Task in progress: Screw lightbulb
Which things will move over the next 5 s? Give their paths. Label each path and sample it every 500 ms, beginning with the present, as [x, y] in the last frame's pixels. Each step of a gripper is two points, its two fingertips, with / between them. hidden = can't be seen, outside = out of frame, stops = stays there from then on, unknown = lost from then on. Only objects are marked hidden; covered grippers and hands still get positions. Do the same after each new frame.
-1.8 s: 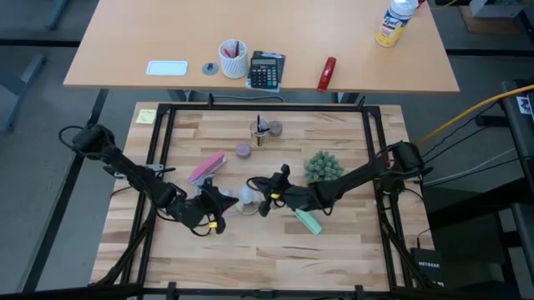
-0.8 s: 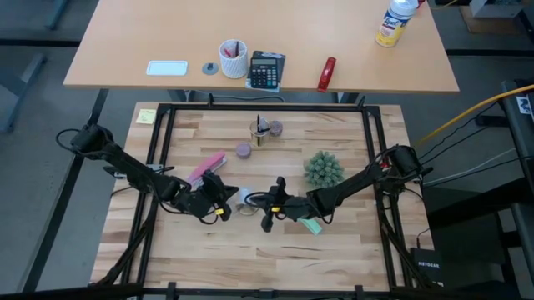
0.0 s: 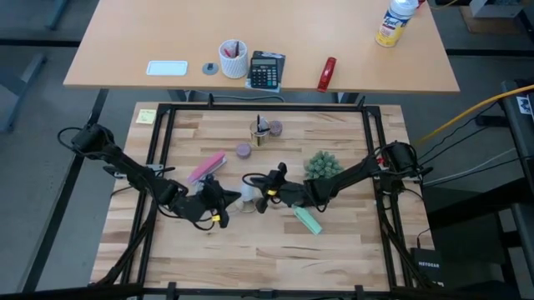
robot's left gripper: [241, 194]/[241, 194] [238, 180]/[238, 180] [239, 186]/[239, 186] [239, 190]/[239, 190] [239, 194]/[240, 194] [239, 185]/[239, 185] [234, 172]/[234, 172] [238, 179]/[238, 179] [238, 188]/[238, 188] [238, 194]/[238, 194] [237, 174]/[237, 174]
robot's right gripper: [251, 180]/[251, 180] [249, 193]/[249, 193] [249, 196]/[249, 196] [250, 188]/[251, 188] [251, 180]/[252, 180] [251, 188]/[252, 187] [248, 191]/[249, 191] [248, 188]/[248, 188] [251, 181]/[252, 180] [251, 178]/[251, 178] [249, 186]/[249, 186]

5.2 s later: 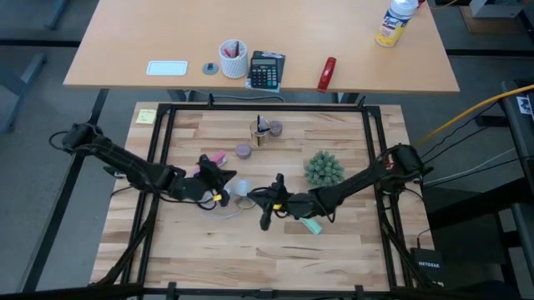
robot's left gripper: [237, 172]/[237, 172] [240, 180]/[240, 180] [239, 185]/[239, 185] [239, 193]/[239, 193] [240, 188]/[240, 188] [237, 170]/[237, 170] [239, 178]/[239, 178] [237, 182]/[237, 182] [236, 191]/[236, 191] [236, 192]/[236, 192] [234, 179]/[234, 180]
robot's right gripper: [248, 193]/[248, 193] [247, 197]/[247, 196] [251, 190]/[251, 190] [253, 182]/[253, 181] [253, 178]/[253, 178] [251, 194]/[251, 193] [248, 192]/[248, 191] [249, 186]/[250, 185] [250, 180]/[250, 179] [249, 176]/[250, 175] [245, 190]/[245, 190]

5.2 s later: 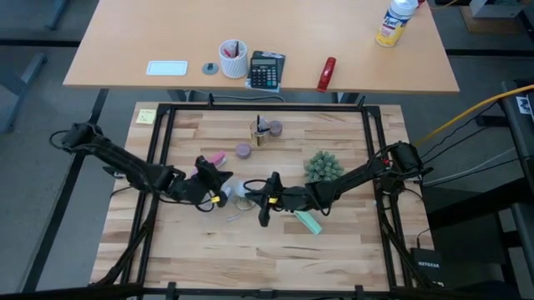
robot's left gripper: [233, 173]/[233, 173] [236, 179]/[236, 179] [236, 186]/[236, 186] [237, 197]/[237, 197] [238, 177]/[238, 177] [239, 181]/[239, 181] [238, 192]/[238, 192] [240, 189]/[240, 189] [237, 169]/[238, 169] [239, 179]/[239, 179] [239, 184]/[239, 184]
robot's right gripper: [245, 194]/[245, 194] [248, 195]/[248, 195] [251, 187]/[252, 187] [252, 180]/[253, 179] [248, 193]/[249, 192] [250, 193]/[250, 193] [252, 182]/[252, 181] [249, 173]/[250, 172] [249, 195]/[249, 194] [248, 195]/[249, 195] [250, 190]/[251, 190]

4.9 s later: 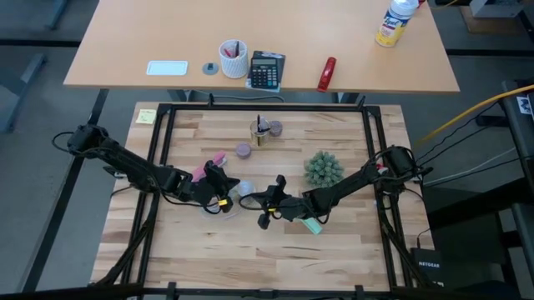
white light bulb: [245, 189] [245, 188] [244, 184] [244, 183] [244, 183] [247, 189] [259, 220] stops
round lamp socket base: [246, 197] [246, 196] [245, 191] [244, 188] [244, 187] [245, 182] stops
robot's left gripper: [240, 183]/[240, 183] [238, 184]/[239, 185] [238, 187]/[239, 187] [238, 185]/[238, 185] [238, 187]/[238, 187] [235, 180]/[239, 187] [235, 178]/[239, 185] [235, 178]/[239, 186] [219, 164]/[220, 172] [192, 141]/[194, 152] [202, 161]/[204, 170]
robot's right gripper: [250, 191]/[250, 191] [251, 187]/[251, 187] [253, 181]/[253, 181] [252, 182]/[253, 182] [252, 183]/[252, 182] [251, 185]/[251, 185] [250, 187]/[250, 186] [251, 217]/[251, 217] [266, 199]/[266, 199] [310, 157]/[310, 156] [303, 171]/[303, 170]

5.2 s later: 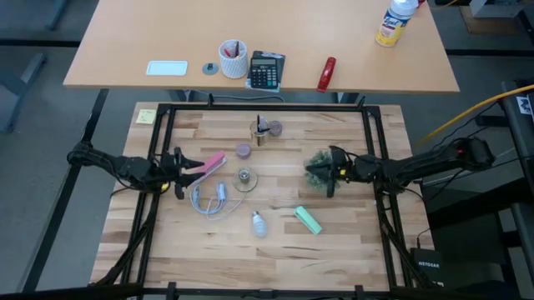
robot's right gripper: [306, 169]/[306, 168] [311, 170]/[311, 170] [311, 169]/[311, 168] [314, 164]/[314, 164] [324, 159]/[324, 159] [329, 160]/[329, 159] [331, 159]/[331, 159] [333, 151]/[333, 150] stops

